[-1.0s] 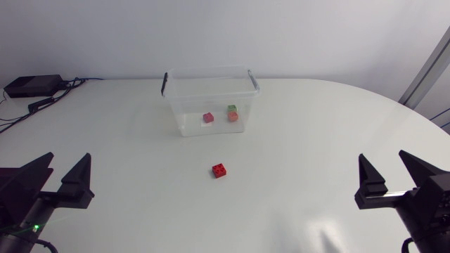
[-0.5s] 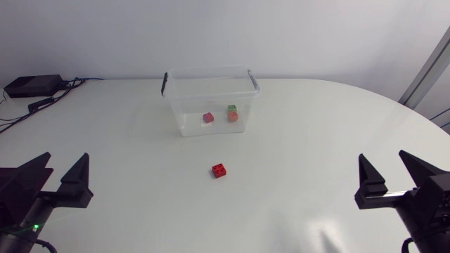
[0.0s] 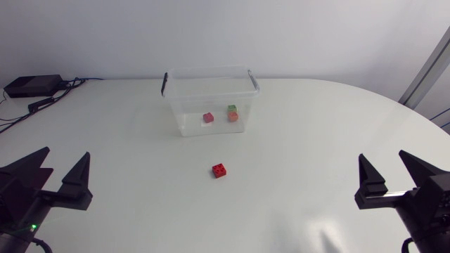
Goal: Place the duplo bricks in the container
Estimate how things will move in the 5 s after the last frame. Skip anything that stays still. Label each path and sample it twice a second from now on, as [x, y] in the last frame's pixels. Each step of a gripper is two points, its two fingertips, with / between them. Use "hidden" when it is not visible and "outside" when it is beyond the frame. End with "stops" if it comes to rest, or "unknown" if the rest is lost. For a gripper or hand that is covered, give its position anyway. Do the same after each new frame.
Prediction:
red duplo brick: [219, 170] [219, 170] [219, 170] [219, 170] [219, 170] [219, 170] [220, 171] [214, 169] [170, 119] [187, 82] [191, 129]
robot's left gripper: [53, 150]/[95, 157] [113, 130]/[144, 151] [165, 161]/[184, 186] [193, 159]/[209, 178] [203, 163]/[217, 184] [207, 162]/[220, 183] [214, 166]/[223, 182] [212, 170]/[217, 177] [172, 118]/[179, 127] [165, 56]/[183, 70] [118, 78]/[145, 97]

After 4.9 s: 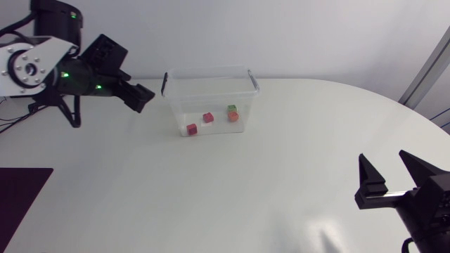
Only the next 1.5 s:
robot's left gripper: [132, 82]/[157, 100] [74, 87]/[112, 107] [55, 124]/[96, 136] [56, 147]/[96, 153]

